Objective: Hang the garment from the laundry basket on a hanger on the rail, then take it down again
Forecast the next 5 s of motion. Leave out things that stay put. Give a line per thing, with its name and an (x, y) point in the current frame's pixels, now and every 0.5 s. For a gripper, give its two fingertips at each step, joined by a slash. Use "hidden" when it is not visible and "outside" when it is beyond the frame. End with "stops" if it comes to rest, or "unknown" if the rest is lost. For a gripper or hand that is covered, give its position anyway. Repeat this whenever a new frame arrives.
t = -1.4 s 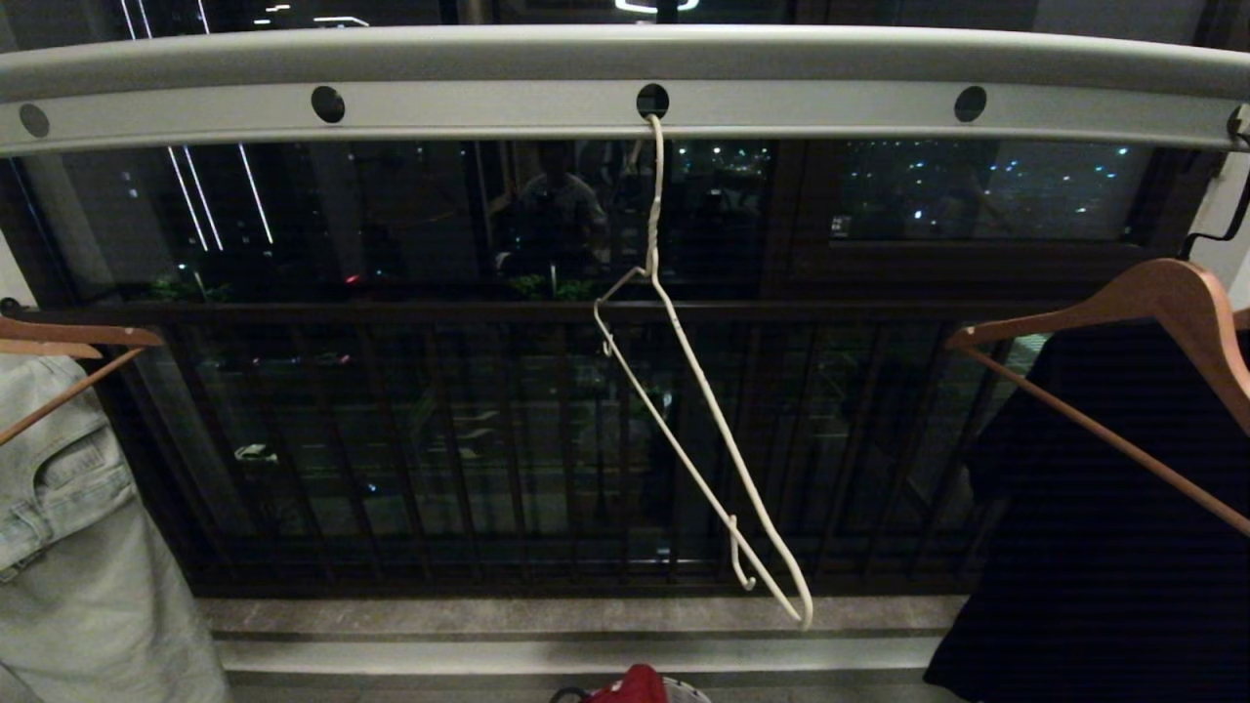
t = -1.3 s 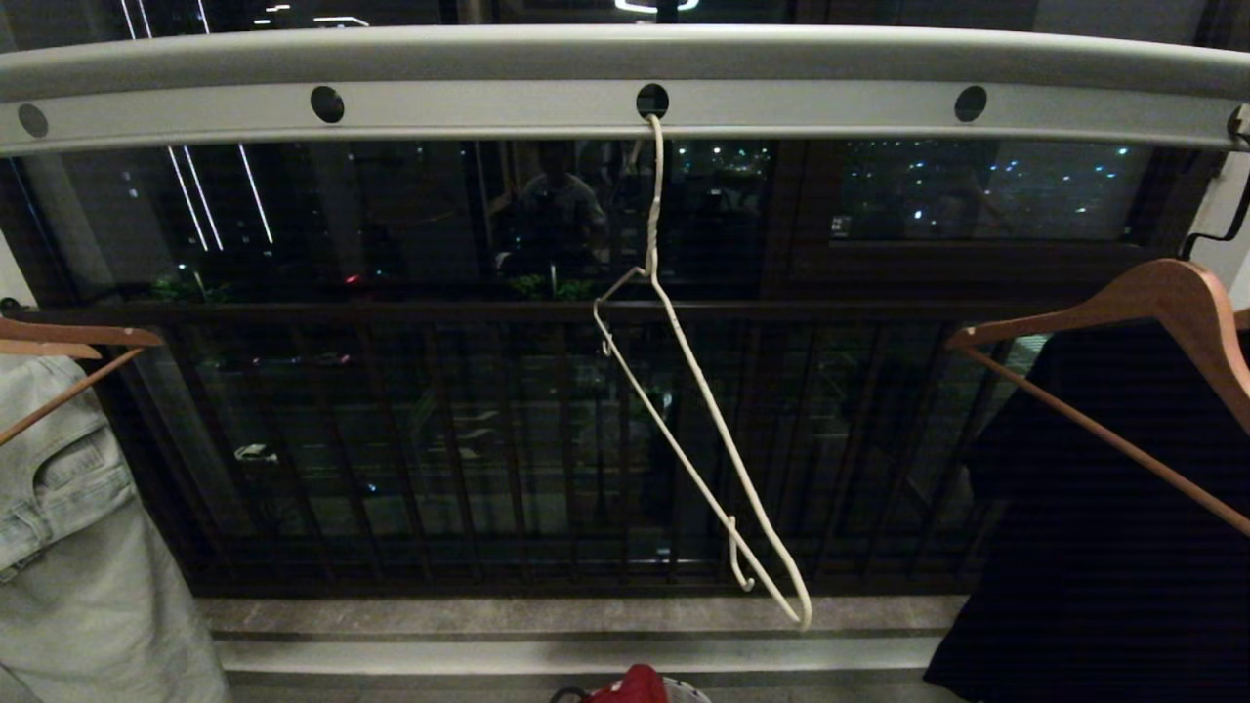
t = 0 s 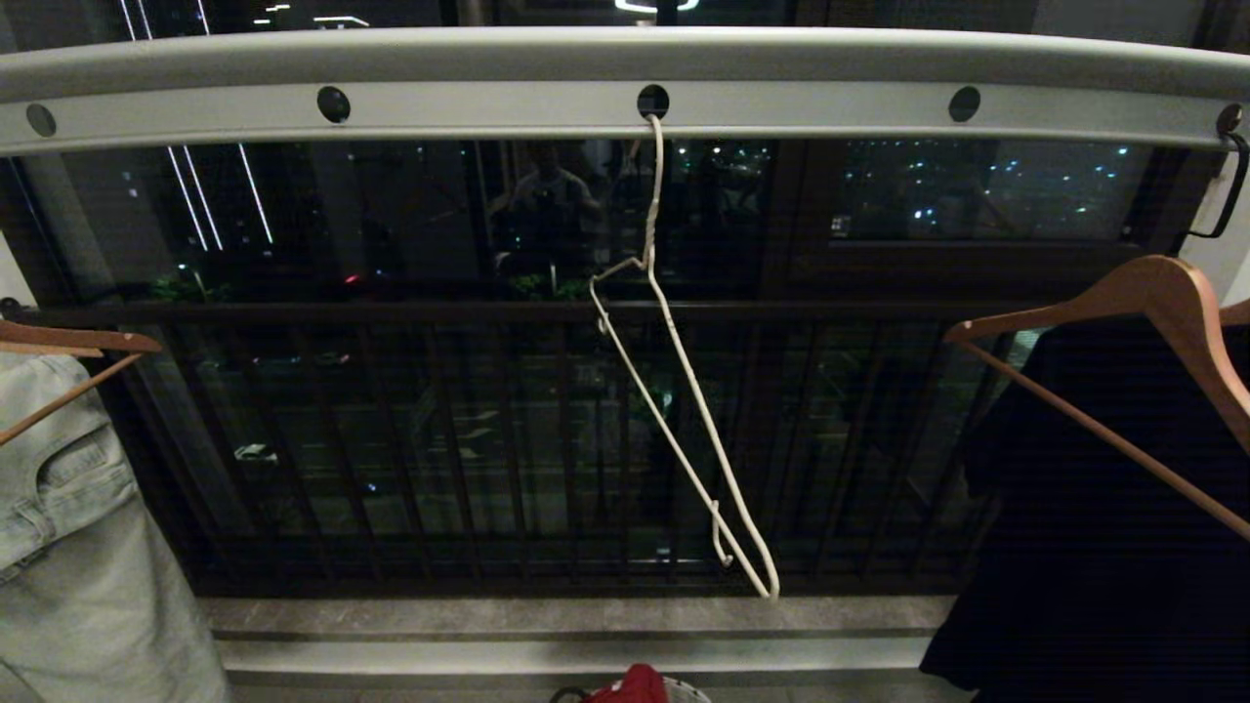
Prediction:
white wire hanger: (676, 371) (676, 372) (677, 374) (678, 378) (671, 371) (665, 366) (667, 365) (683, 362) (740, 363) (724, 366) (708, 369)
robot's right gripper: outside (985, 278)/(986, 279) (787, 289)/(831, 298) (634, 327)/(737, 329) (640, 418)/(754, 397) (640, 428)/(752, 391) (644, 419)/(746, 386) (691, 403)/(708, 397) (693, 402)/(708, 396) (688, 404)/(703, 398) (657, 417)/(673, 410)

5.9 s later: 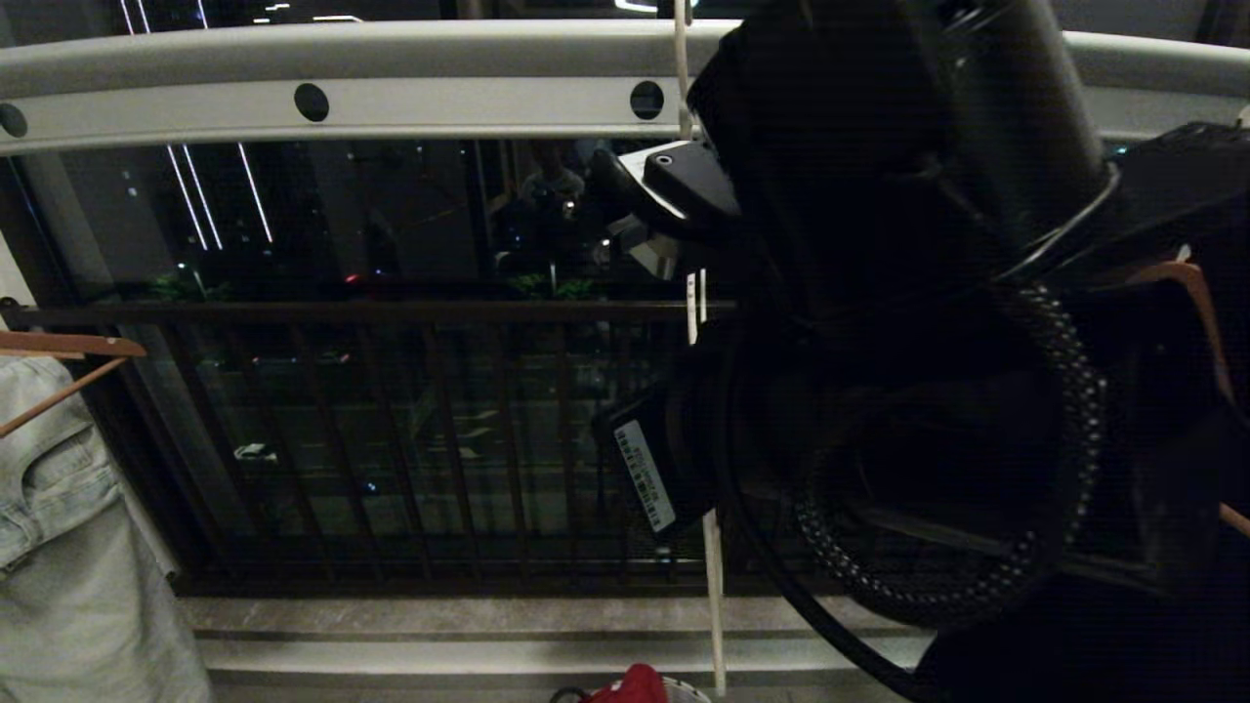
white wire hanger: (701, 355) (740, 374) (859, 415) (979, 462) (946, 484) (911, 504) (913, 513) (918, 515) (923, 514) (931, 514) (923, 527)
robot's right gripper: (622, 413)/(641, 403) (640, 413)/(659, 402) (767, 492)/(781, 478) (922, 538)/(930, 524) (897, 563)/(899, 548) (887, 589)/(887, 571) (889, 600)/(889, 582) (892, 602)/(892, 584) (898, 600)/(898, 582) (907, 602)/(906, 582) (904, 619)/(902, 599)

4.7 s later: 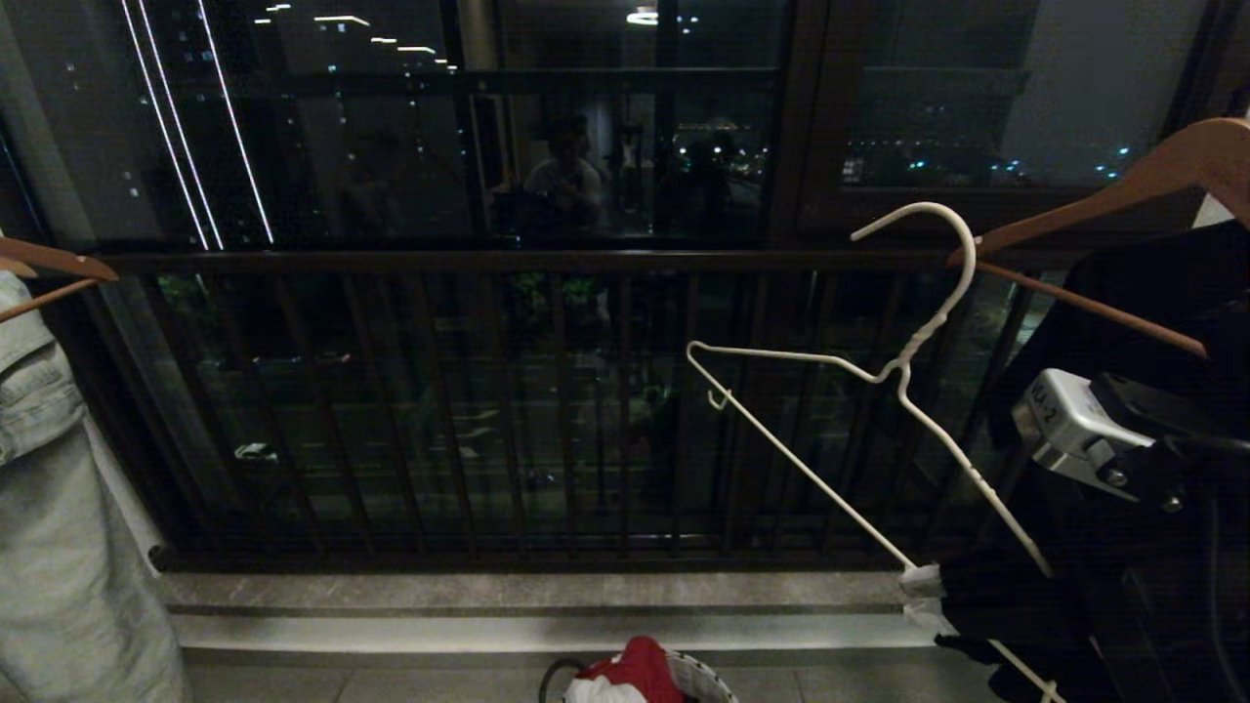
white wire hanger: (934, 514) (917, 534) (917, 537) (921, 535) (919, 537) (920, 532) (913, 519) (917, 519) (921, 519) (926, 519) (934, 514)
white printed T-shirt: (602, 695) (602, 690) (600, 682) (600, 673) (600, 660) (600, 646) (600, 644) (600, 644) (600, 643) (600, 640) (600, 630)
robot's right gripper: (908, 605)/(907, 586) (902, 635)/(900, 614) (903, 640)/(901, 618) (905, 639)/(903, 618) (904, 638)/(902, 617) (905, 638)/(903, 616) (886, 616)/(885, 595) (885, 627)/(885, 606) (888, 625)/(887, 605) (897, 618)/(896, 596) (901, 617)/(900, 595)

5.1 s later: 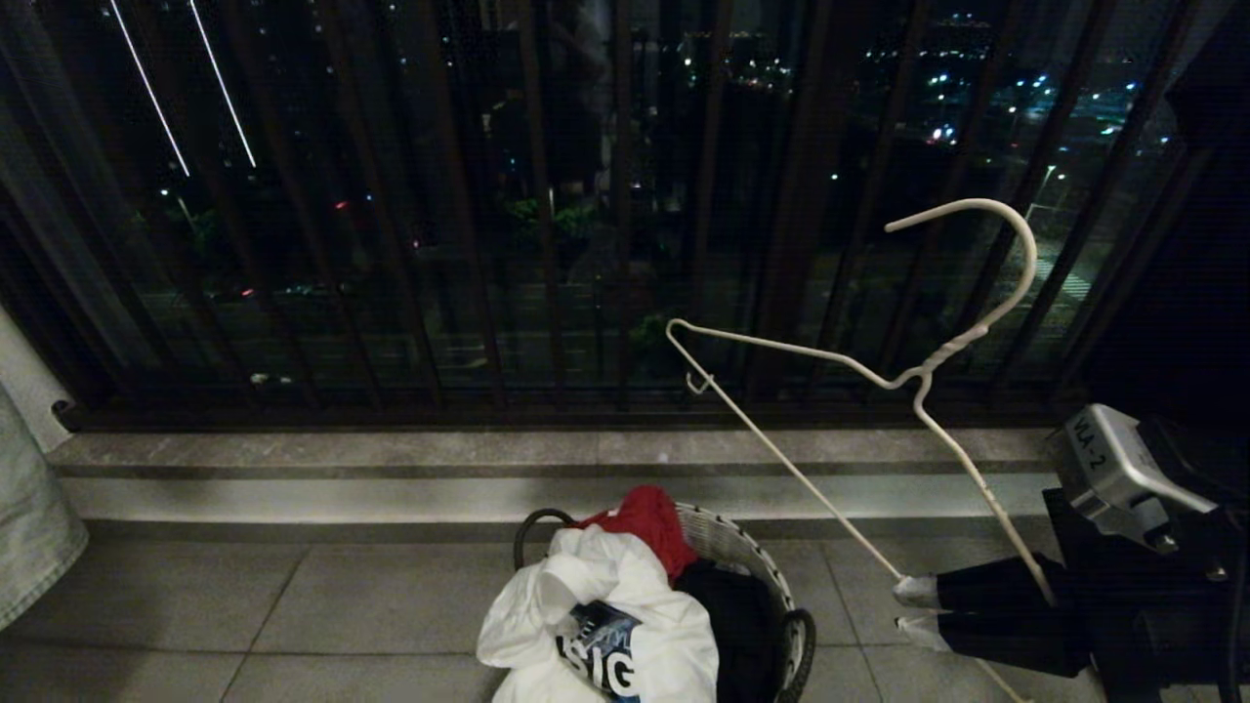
white wire hanger: (935, 514) (940, 512) (940, 500) (943, 484) (953, 469) (980, 452) (969, 457) (969, 457) (971, 453) (974, 441) (975, 437)
white printed T-shirt: (600, 629) (601, 621) (602, 611) (600, 603) stops
robot's left gripper: outside outside outside outside outside outside outside (140, 697)/(144, 699) (362, 611)/(365, 614) (452, 602)/(481, 637) (465, 549)/(525, 612)
robot's right gripper: (901, 617)/(900, 596) (903, 615)/(903, 594) (901, 607)/(901, 586) (899, 585)/(900, 565) (907, 575)/(908, 554) (929, 567)/(929, 545) (920, 570)/(920, 549) (920, 569)/(920, 548) (919, 561)/(920, 541) (920, 545)/(921, 526) (921, 543)/(923, 524)

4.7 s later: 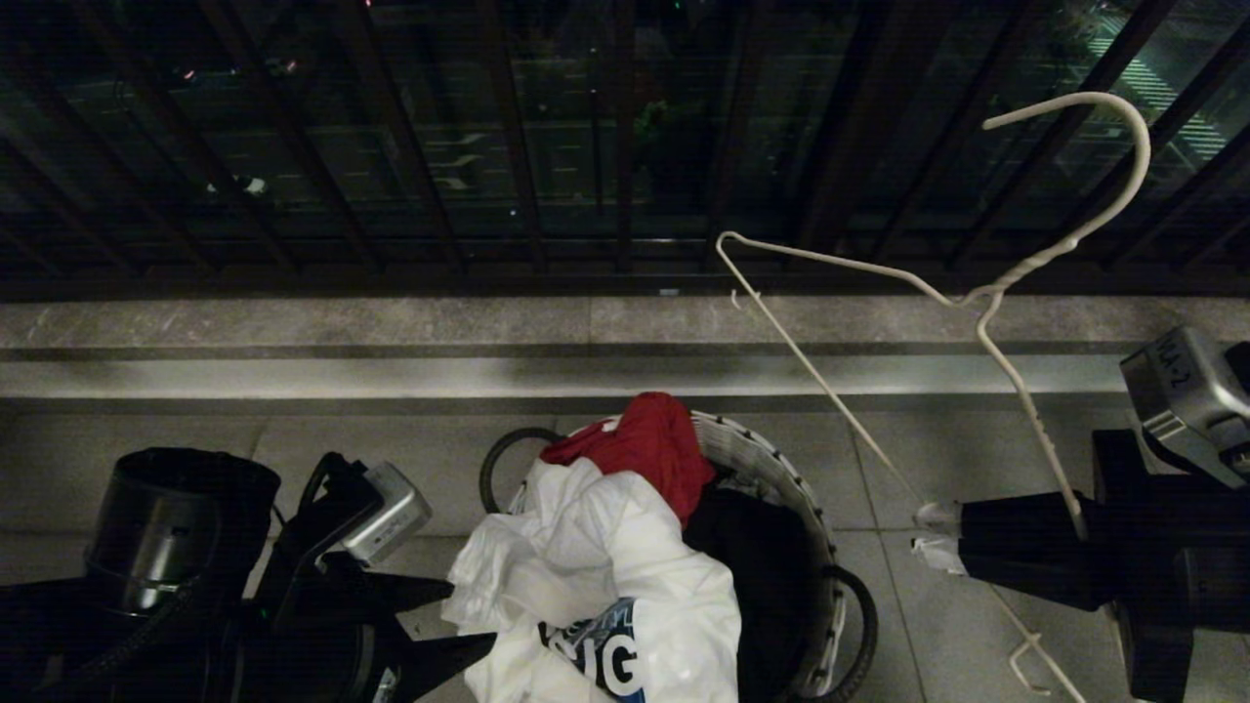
white wire hanger: (975, 437) (975, 437) (975, 437) (975, 437) (975, 435) (975, 430) (982, 401) (990, 373) (975, 376) (946, 386) (936, 390)
white printed T-shirt: (600, 596) (600, 596) (600, 596) (600, 595) (598, 593) (589, 584) (575, 563) (561, 542) (576, 559) (593, 577) (595, 579)
robot's left gripper: (456, 589)/(498, 638) (468, 539)/(534, 607) (483, 511)/(553, 589) (494, 495)/(550, 557) (502, 512)/(505, 515) (462, 448)/(466, 451) (435, 359)/(441, 363) (447, 311)/(454, 315) (504, 355)/(511, 359) (572, 396)/(578, 399) (575, 402)/(581, 405)
robot's right gripper: (921, 544)/(922, 525) (921, 544)/(923, 524) (921, 544)/(923, 524) (921, 544)/(922, 524) (921, 542)/(923, 523) (919, 535)/(921, 517) (916, 510)/(918, 493) (923, 464)/(927, 449) (911, 462)/(915, 448) (889, 467)/(894, 454) (886, 468)/(890, 455)

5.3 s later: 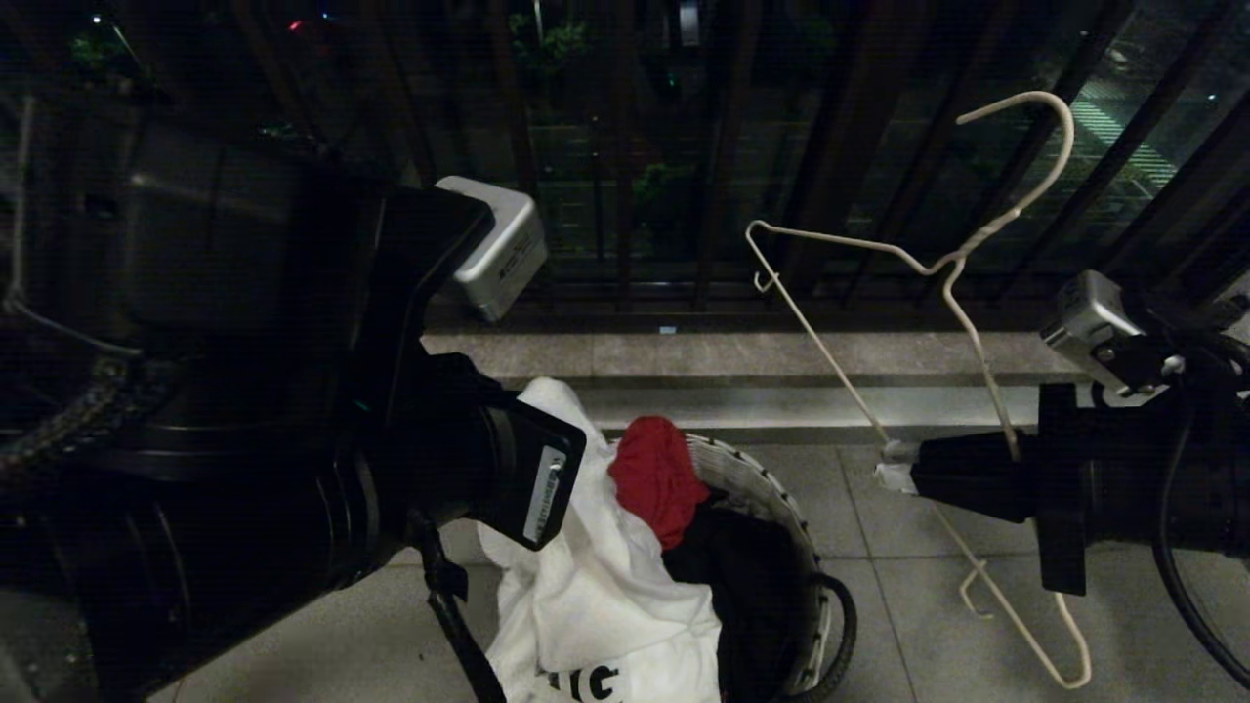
white wire hanger: (934, 392) (938, 390) (941, 389) (941, 391) (941, 391) (926, 405) (911, 420) (894, 439) (859, 516) (819, 572) (812, 586)
white printed T-shirt: (594, 578) (583, 578) (577, 578) (568, 582) (566, 590) (566, 591) (565, 592) (563, 592) (541, 568) (535, 557) (541, 557)
robot's left gripper: (564, 401)/(570, 404) (544, 388)/(549, 391) (538, 373)/(544, 375) (535, 376)/(540, 378) (536, 379)/(541, 381) (546, 395)/(551, 397) (572, 407)/(577, 409) (537, 365)/(542, 367) (494, 319)/(499, 319) (488, 297)/(492, 298) (502, 298)/(506, 298)
robot's right gripper: (885, 470)/(889, 457) (887, 469)/(891, 456) (888, 468)/(893, 455) (887, 469)/(892, 456) (887, 470)/(892, 456) (889, 468)/(894, 455) (893, 462)/(898, 450) (855, 521)/(858, 506) (832, 612)/(833, 592) (809, 700)/(808, 674) outside

